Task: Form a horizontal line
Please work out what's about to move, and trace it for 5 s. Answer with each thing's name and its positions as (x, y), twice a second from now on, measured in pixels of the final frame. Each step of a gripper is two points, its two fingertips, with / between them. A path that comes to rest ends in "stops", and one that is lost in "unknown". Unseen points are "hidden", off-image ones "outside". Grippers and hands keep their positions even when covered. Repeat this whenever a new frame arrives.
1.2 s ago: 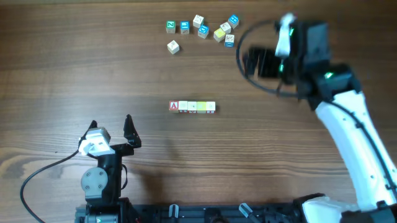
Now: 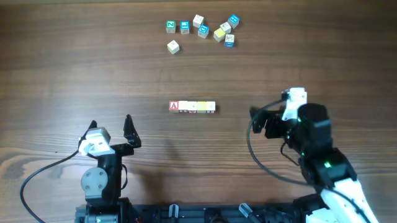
robot's right gripper: (251, 109)/(279, 108) (270, 114)/(298, 109) (272, 118)/(300, 113) (273, 118)/(301, 113) (273, 117)/(302, 113) (273, 119)/(308, 110) stops

